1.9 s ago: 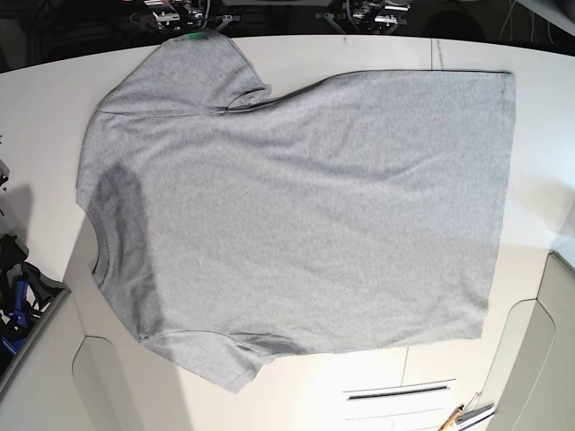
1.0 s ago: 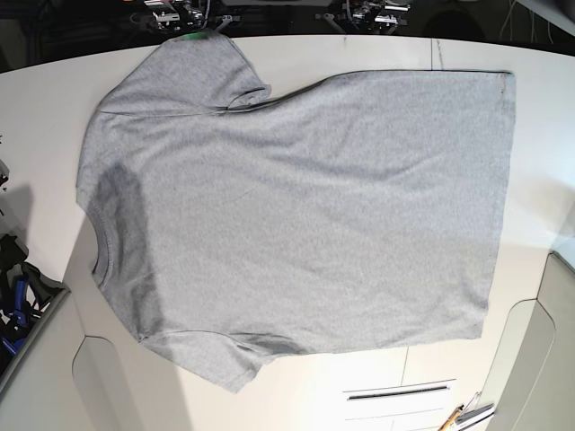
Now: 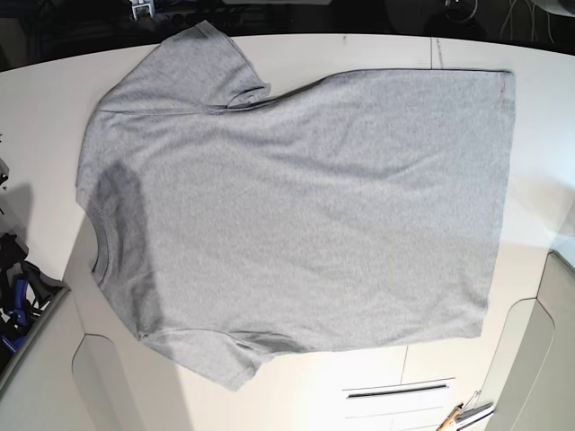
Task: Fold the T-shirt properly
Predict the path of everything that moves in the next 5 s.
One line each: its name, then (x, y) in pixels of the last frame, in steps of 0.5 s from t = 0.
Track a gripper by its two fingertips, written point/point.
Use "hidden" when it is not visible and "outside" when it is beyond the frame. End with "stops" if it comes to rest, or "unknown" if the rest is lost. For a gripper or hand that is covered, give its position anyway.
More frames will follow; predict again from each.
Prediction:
grey T-shirt: (291, 207) (291, 206) (291, 206) (291, 206) (291, 206) (291, 206) (291, 206) (291, 205) (291, 204) (290, 180) (288, 193)
robot's left gripper: outside outside (470, 27)/(469, 26) (469, 54)/(467, 53) (476, 82)/(459, 75) (494, 94)/(476, 88) (535, 85)/(519, 88) (508, 85)/(495, 90) (487, 81)/(485, 82) (511, 61)/(509, 61) (530, 122)/(528, 122)
robot's right gripper: outside outside (59, 80)/(59, 79) (72, 108)/(56, 97) (85, 115)/(72, 101) (111, 106)/(109, 106) (110, 110)/(109, 109) (110, 110)/(109, 109) (111, 109)/(110, 108) (92, 77)/(90, 76) (92, 127)/(90, 127)

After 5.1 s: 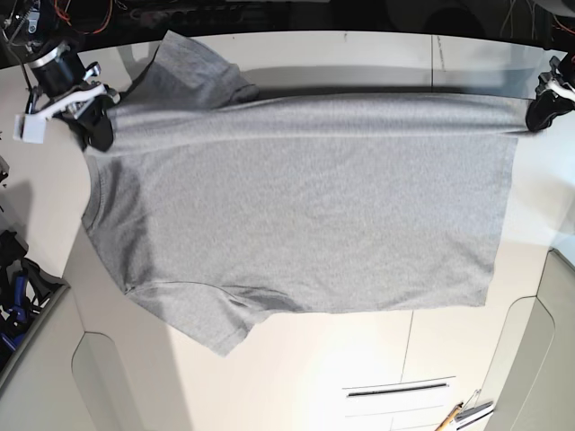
grey T-shirt: (287, 198) (287, 204) (286, 206) (285, 205) (285, 205) (285, 209) (286, 214) (287, 215) (287, 215) (281, 194) (274, 167)
robot's left gripper: (528, 129)/(526, 129) (515, 153)/(513, 153) (525, 155)/(508, 155) (534, 160)/(517, 159) (533, 161)/(516, 161) (532, 160)/(516, 160) (532, 160)/(516, 160) (524, 170)/(513, 169) (477, 141)/(476, 141) (488, 98)/(487, 98) (491, 61)/(490, 61)
robot's right gripper: (99, 149)/(97, 149) (126, 163)/(124, 163) (140, 163)/(118, 160) (102, 118)/(81, 114) (187, 88)/(174, 86) (217, 150)/(217, 150) (231, 220)/(210, 225) (151, 204)/(151, 204) (132, 174)/(132, 174) (111, 121)/(111, 121) (103, 102)/(103, 102)

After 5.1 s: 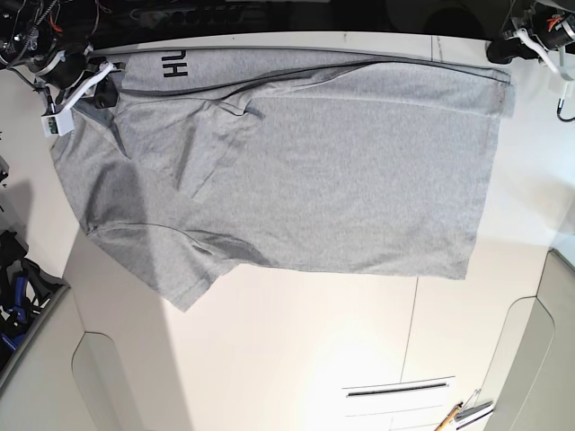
grey T-shirt: (272, 162) (272, 161) (273, 158) (273, 154) (273, 154) (273, 154) (273, 154) (273, 154) (273, 154) (273, 154) (277, 146)
robot's left gripper: (489, 57)/(488, 57) (495, 112)/(494, 112) (477, 57)/(477, 57) (482, 71)/(481, 71) (508, 105)/(493, 100) (508, 107)/(493, 102) (531, 172)/(516, 169) (525, 240)/(505, 244) (487, 261)/(466, 265) (457, 260)/(437, 263) (460, 252)/(458, 252)
robot's right gripper: (103, 103)/(103, 103) (103, 103)/(103, 103) (103, 104)/(103, 104) (102, 121)/(102, 121) (64, 221)/(29, 221) (80, 241)/(57, 232) (109, 229)/(108, 229) (109, 229)/(108, 229) (109, 230)/(108, 229) (110, 229)/(108, 229) (103, 241)/(101, 241)

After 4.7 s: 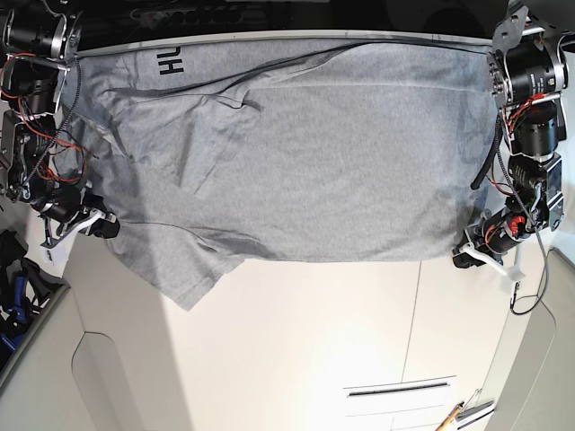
grey T-shirt: (273, 154) (279, 140) (283, 124) (279, 106) (280, 106) (281, 105) (283, 103) stops
robot's left gripper: (449, 258)/(447, 258) (468, 250)/(466, 250) (506, 193)/(504, 193) (503, 150)/(501, 150) (507, 154)/(494, 154) (507, 156)/(494, 155) (506, 156)/(494, 155) (506, 156)/(494, 156) (507, 158)/(494, 157) (535, 145)/(523, 147) (518, 106)/(504, 109)
robot's right gripper: (110, 230)/(109, 230) (108, 219)/(106, 219) (100, 173)/(98, 174) (83, 148)/(81, 149) (84, 191)/(66, 192) (154, 202)/(131, 207) (164, 183)/(164, 184) (214, 117)/(213, 118) (226, 88)/(206, 101) (213, 112)/(189, 127) (108, 135)/(84, 141)

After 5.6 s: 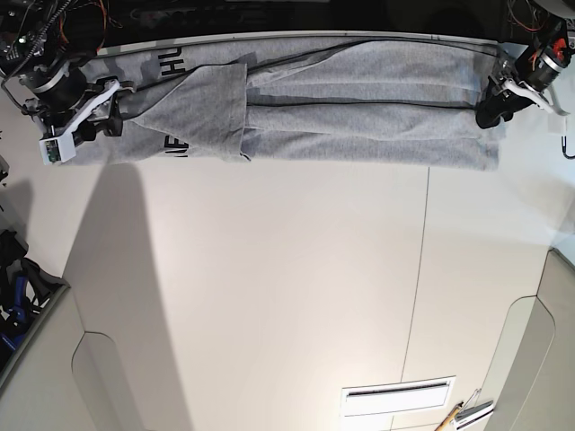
grey T-shirt: (284, 101) (282, 101) (263, 101) (233, 100) (221, 99) (215, 98) stops
robot's left gripper: (484, 112)/(468, 112) (473, 115)/(471, 116) (438, 120)/(437, 119) (332, 109)/(331, 108) (268, 104)/(266, 103) (269, 122)/(262, 112) (307, 124)/(296, 115) (328, 124)/(315, 114) (293, 97)/(282, 85) (265, 100)/(254, 87) (211, 64)/(203, 46)

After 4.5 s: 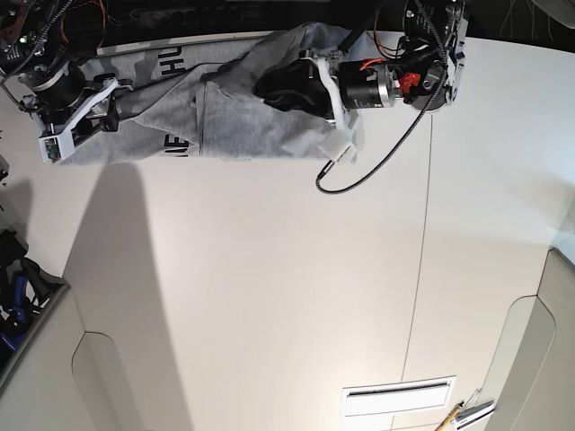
grey T-shirt: (215, 95) (214, 93) (214, 93) (214, 93) (214, 92) (214, 92) (214, 92) (214, 92) (215, 92) (213, 92) (188, 98)
robot's left gripper: (265, 100)/(254, 87) (211, 64)/(203, 46) (275, 125)/(261, 106) (265, 97)/(262, 91) (222, 45)/(220, 39) (231, 43)/(229, 37) (242, 68)/(239, 61) (242, 72)/(239, 66) (242, 73)/(240, 67) (302, 118)/(298, 113) (394, 104)/(389, 101)
robot's right gripper: (105, 128)/(82, 130) (105, 128)/(83, 130) (100, 129)/(78, 132) (99, 129)/(77, 132) (99, 129)/(77, 132) (60, 138)/(37, 140) (7, 141)/outside (58, 131)/(45, 118) (90, 129)/(77, 119) (87, 117)/(86, 116) (52, 146)/(51, 145)

